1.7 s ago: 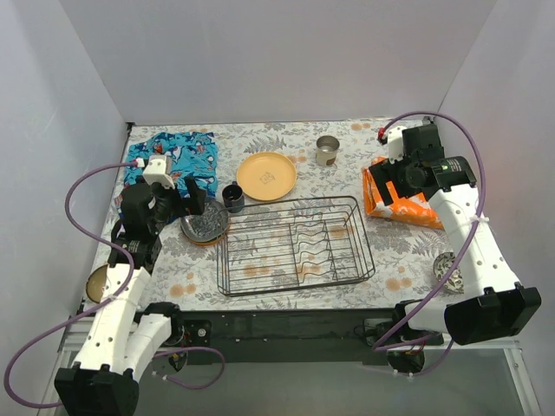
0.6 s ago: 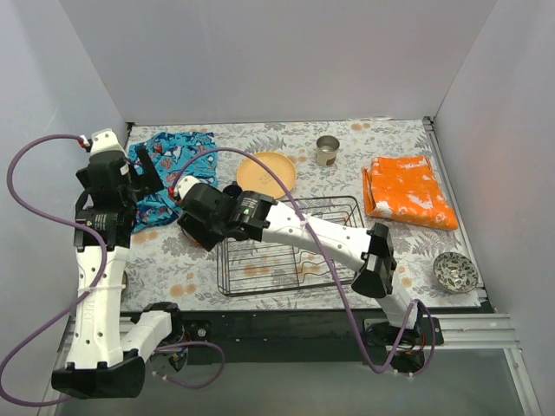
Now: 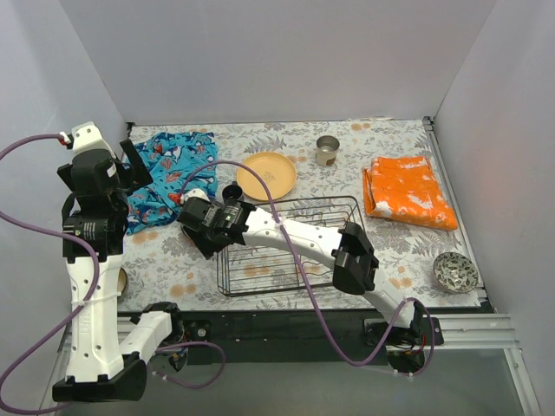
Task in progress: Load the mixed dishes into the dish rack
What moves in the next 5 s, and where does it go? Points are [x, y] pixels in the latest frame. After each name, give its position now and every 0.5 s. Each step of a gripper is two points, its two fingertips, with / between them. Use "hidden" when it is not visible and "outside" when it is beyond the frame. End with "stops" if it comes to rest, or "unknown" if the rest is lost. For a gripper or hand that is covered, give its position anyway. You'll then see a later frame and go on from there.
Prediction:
black wire dish rack: [295, 245] [305, 238] [315, 231] [302, 225] [305, 225] [308, 216] [312, 209] stops
yellow plate: [266, 176] [266, 176] [266, 176] [260, 173] [251, 171] [242, 168] stops
robot's left gripper: [96, 182]/[135, 165] [99, 180]/[139, 164] [121, 176]/[160, 166] [133, 174]/[171, 170] [149, 184]/[185, 184] [166, 196]/[198, 199] [193, 206]/[217, 211] [198, 189]/[222, 201] [196, 198]/[221, 205] [194, 198]/[219, 202] [194, 195]/[220, 199]
robot's right gripper: [209, 249]/[223, 237] [229, 259]/[234, 255] [263, 266]/[263, 266] [276, 281]/[276, 281] [298, 288]/[298, 288] [308, 279]/[308, 279] [315, 269]/[316, 260] [323, 140]/[337, 127] [325, 139]/[336, 135] [328, 141]/[339, 138] [332, 143]/[335, 143]

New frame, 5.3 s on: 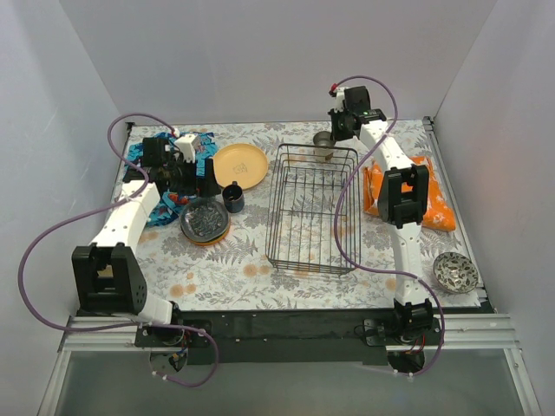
cream and brown metal cup: [324, 146] [327, 131] [284, 162] [262, 168] [255, 173] [251, 173] [248, 172] [251, 157] [250, 160] [257, 172] [268, 188]
robot's left gripper: [196, 188]/[221, 191] [227, 154]/[240, 145] [249, 166]/[250, 144] [249, 175]/[250, 149] [249, 174]/[250, 150] [249, 175]/[250, 151] [249, 175]/[250, 152] [249, 169]/[250, 151] [249, 151]/[253, 144] [249, 153]/[255, 160] [261, 164]/[265, 182]
robot's right gripper: [333, 138]/[333, 138] [336, 123]/[336, 123] [291, 158]/[291, 158] [272, 163]/[272, 163] [260, 172]/[260, 172] [258, 171]/[258, 171] [252, 170]/[252, 170] [251, 170]/[256, 162] [288, 155]/[300, 135] [286, 181]/[290, 155] [290, 184]/[286, 159]

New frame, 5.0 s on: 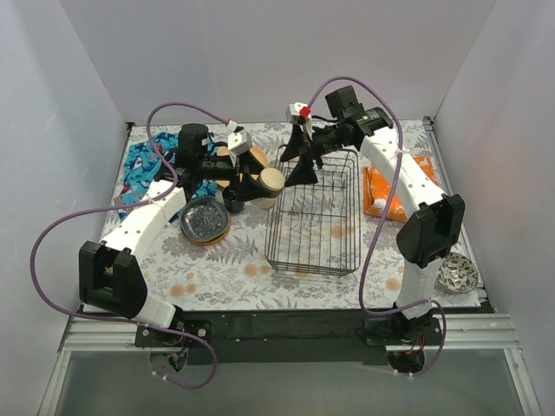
cream and brown metal cup: [268, 188] [270, 189] [269, 187] [274, 180] [295, 166] [312, 161] [327, 157] [333, 166] [337, 171] stops
robot's left gripper: [270, 174]/[272, 192] [272, 176]/[275, 195] [272, 173]/[276, 192] [266, 160]/[275, 184] [244, 157]/[263, 184] [242, 165]/[262, 189] [246, 168]/[265, 190] [248, 171]/[266, 193] [245, 171]/[265, 191] [236, 183]/[253, 200] [235, 193]/[245, 202]
robot's right gripper: [283, 184]/[279, 161] [276, 191]/[272, 168] [275, 193]/[273, 174] [277, 184]/[278, 167] [295, 169]/[302, 153] [310, 164]/[321, 150] [323, 158]/[336, 146] [328, 165]/[341, 155] [330, 172]/[347, 161] [339, 161]/[360, 147] [338, 172]/[358, 159]

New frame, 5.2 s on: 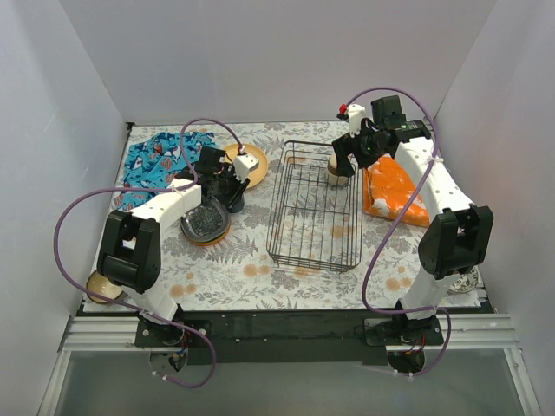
dark blue mug: [233, 198] [243, 192] [253, 186] [263, 180] [273, 181] [282, 187] [283, 188] [285, 159] [295, 150] [297, 130] [303, 138]
robot's left gripper: [236, 196]/[241, 201] [236, 202]/[237, 204] [239, 192]/[240, 195] [247, 198]/[246, 200] [265, 192]/[264, 193] [274, 199]/[273, 201] [280, 201]/[279, 202] [283, 194]/[276, 206] [258, 186]/[267, 214] [246, 197]/[256, 226] [246, 207]/[255, 235]
robot's right gripper: [338, 172]/[357, 160] [335, 172]/[354, 160] [312, 155]/[324, 148] [297, 148]/[306, 161] [276, 160]/[286, 176] [273, 163]/[285, 179] [272, 173]/[284, 185] [272, 165]/[281, 172] [280, 135]/[292, 131] [286, 129]/[298, 120] [297, 127]/[306, 113]

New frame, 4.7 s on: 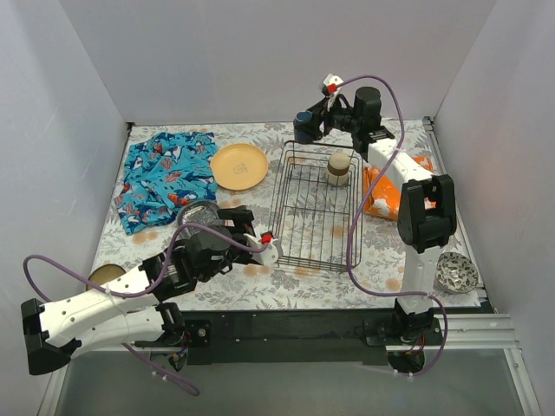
dark blue mug: [304, 127] [302, 147] [302, 159] [303, 163] stops
robot's left gripper: [245, 206]/[255, 234] [247, 209]/[256, 237] [246, 210]/[255, 238] [242, 213]/[252, 243] [227, 192]/[246, 223] [183, 162]/[213, 173] [171, 200]/[195, 199] [175, 211]/[199, 210] [162, 215]/[189, 217] [125, 235]/[151, 237] [126, 273]/[148, 274]
robot's right gripper: [295, 125]/[304, 112] [294, 145]/[300, 131] [294, 158]/[300, 144] [294, 165]/[302, 145] [294, 136]/[307, 114] [309, 157]/[329, 140] [320, 163]/[341, 151] [350, 188]/[372, 180] [357, 191]/[362, 189] [348, 184]/[361, 178] [353, 176]/[368, 169]

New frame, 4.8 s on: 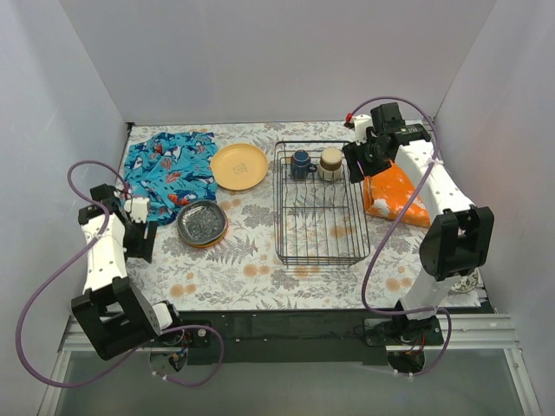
brown bowl with tan interior: hidden hidden hidden hidden [276, 169] [315, 195] [329, 198] [331, 206] [330, 211] [328, 215] [328, 219]
robot's left gripper: [127, 259]/[150, 260] [122, 273]/[143, 274] [128, 286]/[136, 286] [129, 261]/[132, 261] [220, 187]/[221, 187] [286, 182]/[287, 182] [318, 197]/[318, 197] [326, 196]/[327, 195] [327, 211]/[328, 211] [324, 215]/[324, 215] [324, 215]/[325, 214]
robot's right gripper: [352, 181]/[367, 173] [352, 177]/[368, 170] [352, 175]/[367, 167] [352, 175]/[367, 168] [374, 168]/[391, 165] [401, 161]/[420, 159] [405, 166]/[424, 163] [403, 171]/[422, 168] [400, 174]/[419, 171] [397, 179]/[415, 176] [396, 178]/[415, 176]

